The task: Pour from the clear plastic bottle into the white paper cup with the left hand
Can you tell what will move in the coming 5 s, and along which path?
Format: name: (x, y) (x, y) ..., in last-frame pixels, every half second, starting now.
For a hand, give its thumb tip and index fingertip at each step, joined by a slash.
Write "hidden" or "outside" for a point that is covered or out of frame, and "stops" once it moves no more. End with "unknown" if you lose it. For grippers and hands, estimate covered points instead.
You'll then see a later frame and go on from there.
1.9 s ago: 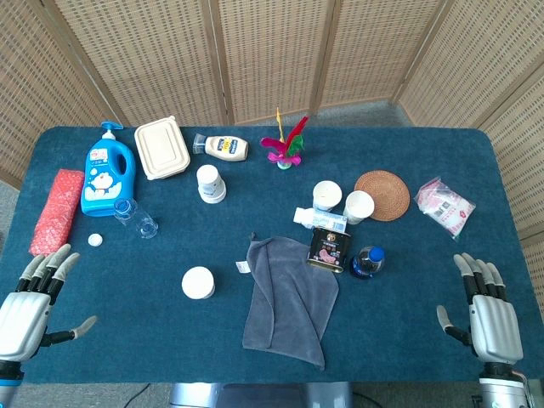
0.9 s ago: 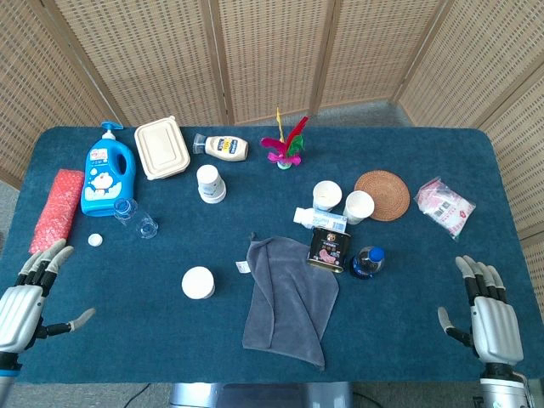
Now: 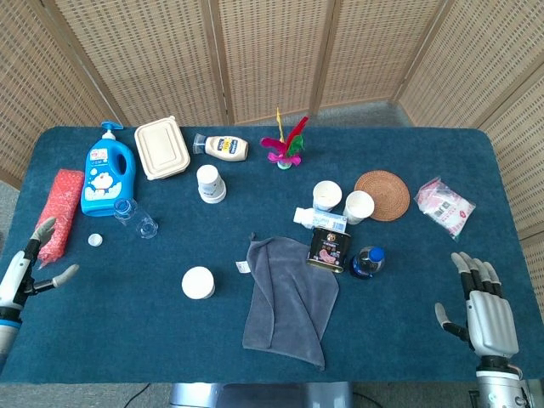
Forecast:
clear plastic bottle: (136, 218) (136, 218) (136, 218) (136, 218) (138, 220) (135, 220) (134, 220) (145, 224) (153, 233) (156, 238) (157, 240)
left robot hand: (77, 266)/(54, 219) (97, 241)/(77, 199) (124, 233)/(106, 193) (139, 230)/(129, 194) (145, 226)/(144, 202) (144, 226)/(146, 206) (144, 230)/(148, 208) (154, 238)/(162, 213) (159, 245)/(172, 222) (158, 250)/(174, 228) (160, 252)/(177, 232)
right robot hand: (438, 304)/(453, 253) (439, 303)/(456, 252) (447, 306)/(465, 255) (452, 308)/(471, 257) (455, 310)/(475, 259) (455, 310)/(474, 259) (453, 309)/(473, 259) (455, 311)/(476, 261) stops

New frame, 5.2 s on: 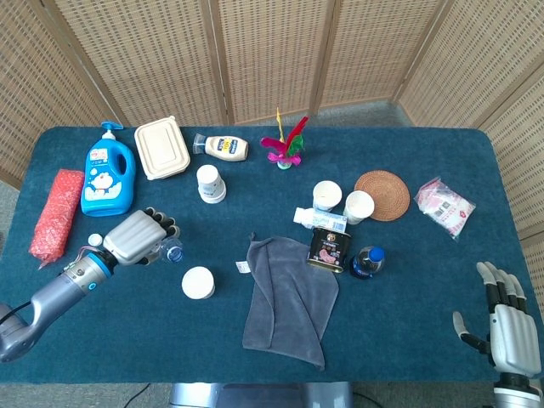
clear plastic bottle: (158, 241) (158, 241) (161, 240) (170, 241) (174, 240) (176, 238) (180, 236) (181, 235) (181, 233) (182, 233) (179, 237)
left robot hand: (162, 252)/(178, 234) (162, 255)/(178, 237) (165, 255)/(183, 238) (174, 257)/(193, 243) (178, 259)/(197, 247) (179, 259)/(199, 249) stops
right robot hand: (456, 313)/(479, 263) (457, 314)/(480, 264) (458, 315)/(482, 266) (462, 318)/(487, 269) (464, 319)/(489, 271) stops

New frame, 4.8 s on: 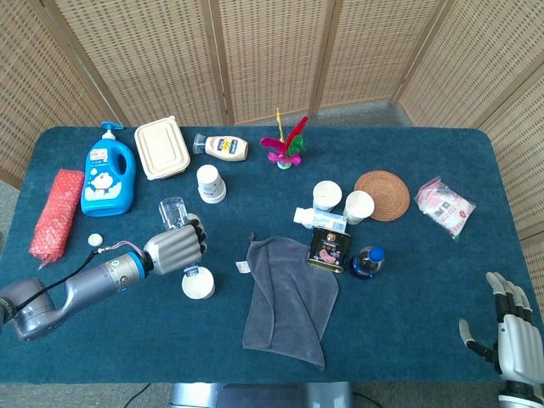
clear plastic bottle: (181, 235) (176, 241) (164, 243) (152, 248) (136, 254) (119, 260) (110, 263) (114, 267) (116, 267) stops
left robot hand: (183, 258)/(204, 250) (180, 259)/(201, 247) (168, 260)/(186, 240) (158, 261)/(171, 236) (143, 263)/(153, 240) (126, 267)/(134, 246) (118, 270)/(126, 250) (122, 274)/(130, 254) (122, 271)/(129, 247) (127, 271)/(132, 247) (126, 274)/(129, 250)
right robot hand: (462, 320)/(489, 273) (462, 321)/(488, 274) (457, 319)/(480, 270) (450, 317)/(471, 267) (446, 315)/(466, 265) (443, 314)/(462, 264) (441, 314)/(460, 265) (443, 314)/(462, 265) (443, 314)/(462, 264) stops

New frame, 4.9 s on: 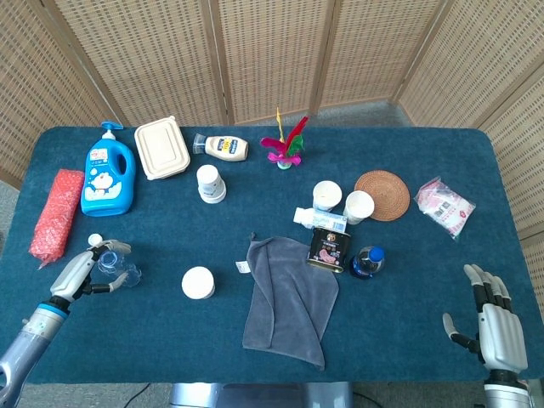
left robot hand: (127, 274)/(130, 250) (125, 275)/(127, 250) (123, 275)/(123, 246) (124, 275)/(121, 241) (125, 276)/(120, 238) (124, 277)/(120, 237) (122, 276)/(122, 236) (122, 276)/(122, 235) (112, 275)/(115, 233) (96, 271)/(100, 224) (84, 283)/(78, 229)

